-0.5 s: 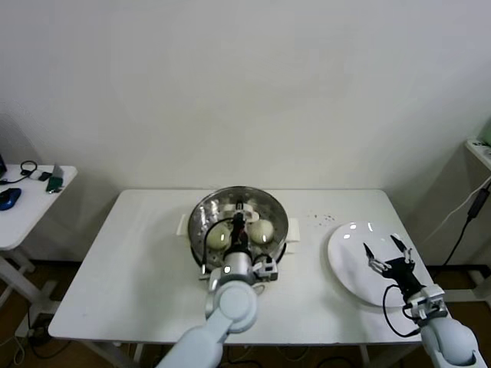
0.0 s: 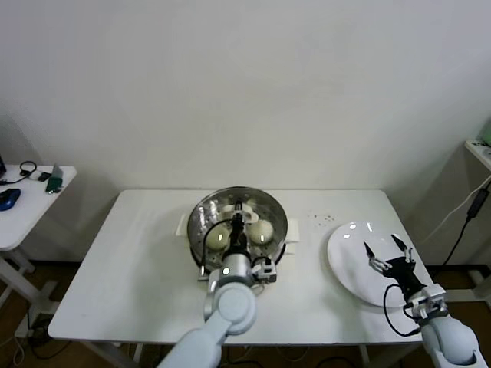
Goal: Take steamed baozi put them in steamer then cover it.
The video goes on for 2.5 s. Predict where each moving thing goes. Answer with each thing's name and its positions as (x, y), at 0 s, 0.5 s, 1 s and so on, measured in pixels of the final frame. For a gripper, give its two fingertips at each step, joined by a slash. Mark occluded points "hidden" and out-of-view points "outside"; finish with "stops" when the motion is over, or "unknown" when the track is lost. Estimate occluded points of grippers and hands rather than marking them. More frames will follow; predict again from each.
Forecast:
robot's left gripper: (236, 201)/(236, 204) (235, 195)/(237, 209) (223, 195)/(230, 218) (167, 199)/(187, 219) (113, 222)/(149, 231) (96, 256)/(134, 255)
robot's right gripper: (394, 237)/(366, 244) (397, 237)/(369, 244) (396, 237)/(369, 243) (392, 236)/(365, 243) (387, 236)/(359, 243) (383, 239)/(355, 245)

